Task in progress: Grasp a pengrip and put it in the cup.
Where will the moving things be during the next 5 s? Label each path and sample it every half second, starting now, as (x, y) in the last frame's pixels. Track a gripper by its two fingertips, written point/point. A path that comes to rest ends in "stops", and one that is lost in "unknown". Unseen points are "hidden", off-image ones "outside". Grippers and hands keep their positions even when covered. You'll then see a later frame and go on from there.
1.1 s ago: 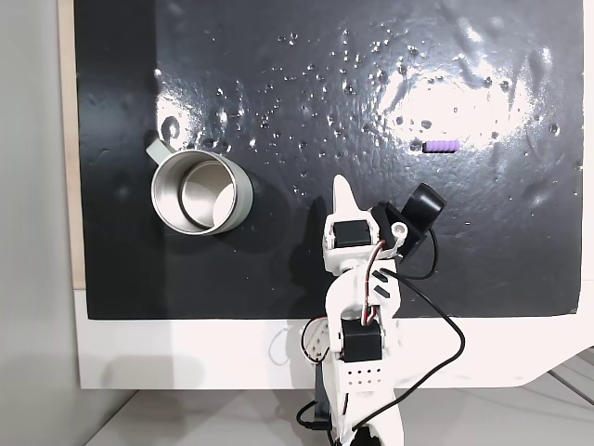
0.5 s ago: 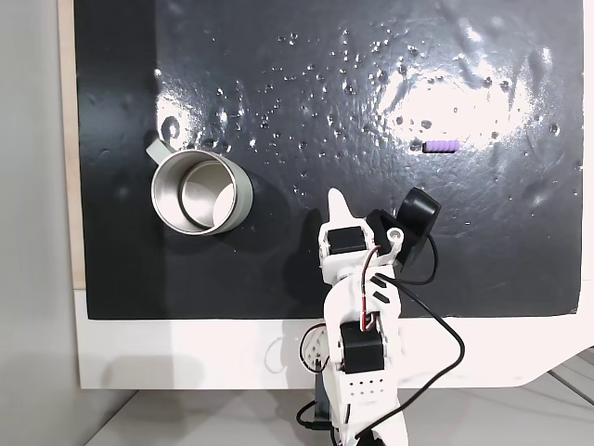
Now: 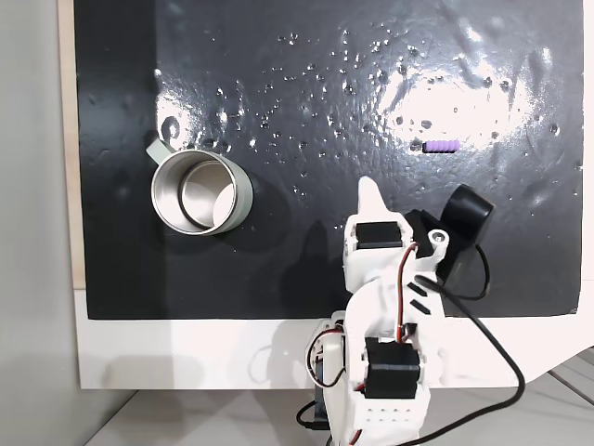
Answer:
purple pen grip: (441, 146) (441, 146) (441, 146) (441, 146) (441, 146) (441, 146) (441, 151) (448, 167) (469, 155) hidden hidden
gripper: (364, 177)/(374, 177) (402, 168)/(439, 170) (432, 161)/(470, 158) (456, 147)/(491, 145) (442, 156)/(472, 154) (439, 160)/(466, 157) (451, 157)/(471, 155) (454, 153)/(456, 153) (483, 136)/(485, 136) (457, 144)/(458, 144) (323, 142)/(324, 142)

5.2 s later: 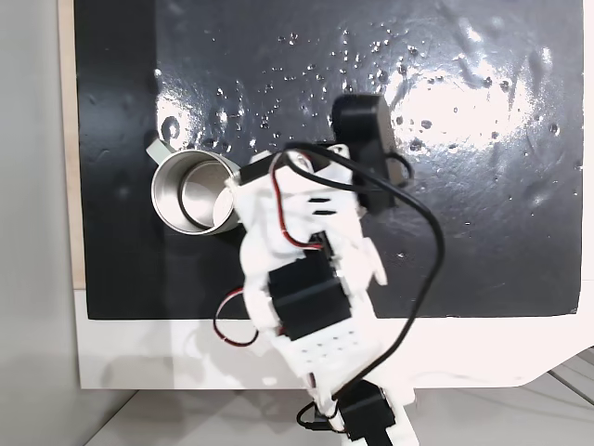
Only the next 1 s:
gripper: (261, 150)/(263, 149) (189, 179)/(190, 178) (171, 192)/(182, 182)

